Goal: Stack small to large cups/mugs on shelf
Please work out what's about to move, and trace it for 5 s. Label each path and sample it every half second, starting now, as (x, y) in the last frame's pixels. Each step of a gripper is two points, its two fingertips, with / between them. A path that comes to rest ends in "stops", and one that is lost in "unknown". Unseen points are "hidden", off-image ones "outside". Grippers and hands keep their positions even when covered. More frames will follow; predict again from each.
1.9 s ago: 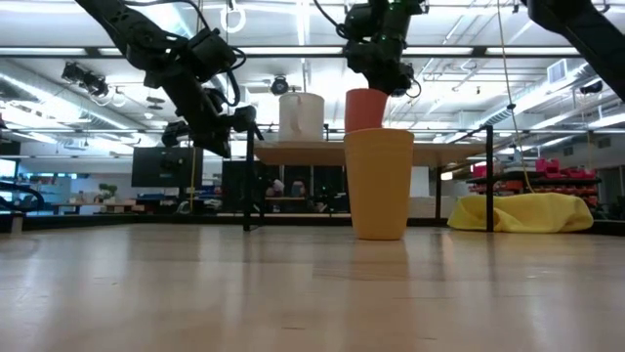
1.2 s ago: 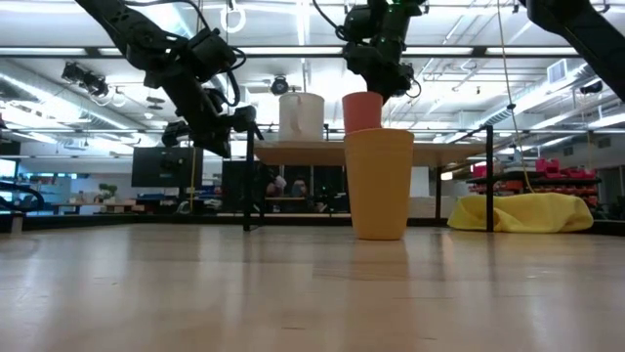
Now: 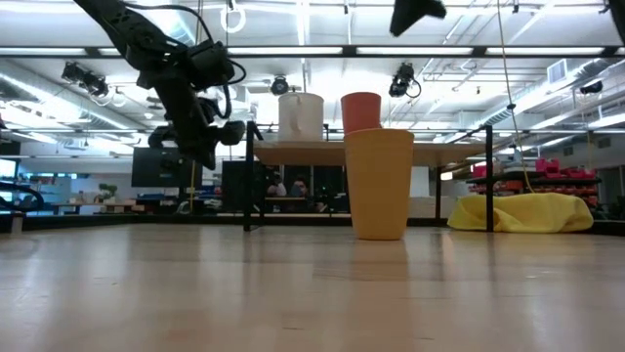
robot's left gripper: (214, 165)/(215, 165) (188, 154)/(189, 155) (187, 146)/(188, 146) (186, 145)/(187, 145) (184, 146)/(186, 146) (185, 146)/(186, 146) (175, 147)/(176, 147) (175, 141)/(177, 141) (158, 170)/(159, 170) (166, 180)/(166, 180) (171, 176)/(171, 176)
robot's right gripper: (390, 36)/(393, 39) (440, 71)/(442, 71) (475, 108)/(475, 108) (483, 132)/(483, 132) (473, 149)/(474, 149) (469, 145)/(469, 145) (483, 118)/(484, 118) (480, 89)/(482, 90) (455, 83)/(456, 85) (413, 83)/(414, 84) (399, 114)/(402, 118)

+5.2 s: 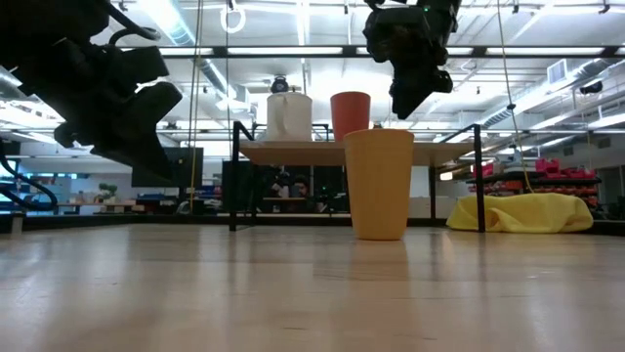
tall orange cup: (379, 182) (379, 182) (379, 182) (380, 182) (385, 181) (397, 180) (395, 126) (386, 66) (382, 66) (392, 85) (402, 93)
robot's left gripper: (171, 176)/(171, 176) (173, 175)/(174, 175) (172, 175)/(174, 175) (173, 175)/(174, 175) (173, 175)/(174, 175) (172, 175)/(174, 175) (173, 175)/(173, 175) (173, 175)/(173, 175) (180, 174)/(181, 174) (187, 179)/(188, 180) (187, 181)/(188, 181)
robot's right gripper: (397, 113)/(402, 119) (392, 135)/(397, 139) (391, 147)/(396, 150) (392, 151)/(396, 154) (395, 151)/(396, 152) (398, 150)/(399, 150) (397, 110)/(397, 110) (401, 46)/(401, 46) (398, 55)/(398, 55) (407, 68)/(407, 68) (408, 70)/(409, 70)

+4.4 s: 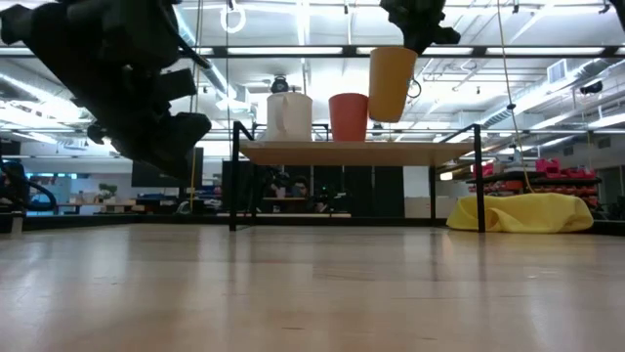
tall orange cup: (391, 83) (400, 91) (409, 99) (415, 107) stops
robot's left gripper: (186, 179)/(187, 179) (187, 180)/(188, 180) (186, 182)/(186, 183) (186, 182)/(188, 183) (186, 182)/(188, 182) (187, 182)/(187, 182) (186, 182)/(188, 182) (188, 182)/(190, 182) (189, 187)/(190, 187) (187, 179)/(189, 179) (204, 104)/(205, 103)
robot's right gripper: (405, 66)/(405, 66) (408, 70)/(408, 70) (421, 82)/(421, 83) (430, 94)/(431, 94) (431, 94)/(431, 95) (426, 88)/(429, 89) (434, 67)/(438, 69) outside/(458, 3) outside outside outside

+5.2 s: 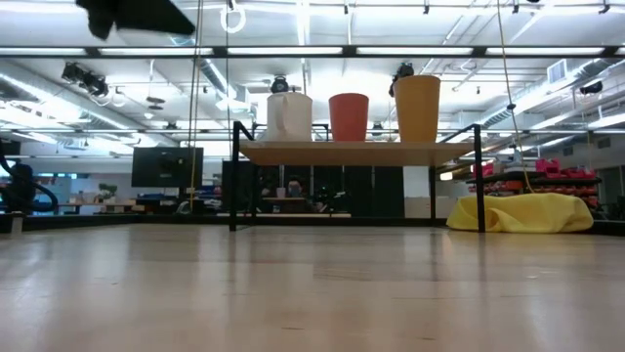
robot's left gripper: (198, 43)/(199, 41) outside outside outside outside outside outside outside outside (105, 36)/(102, 34) (147, 82)/(145, 80)
robot's right gripper: outside outside outside outside outside outside outside outside outside outside (503, 51)/(498, 56)

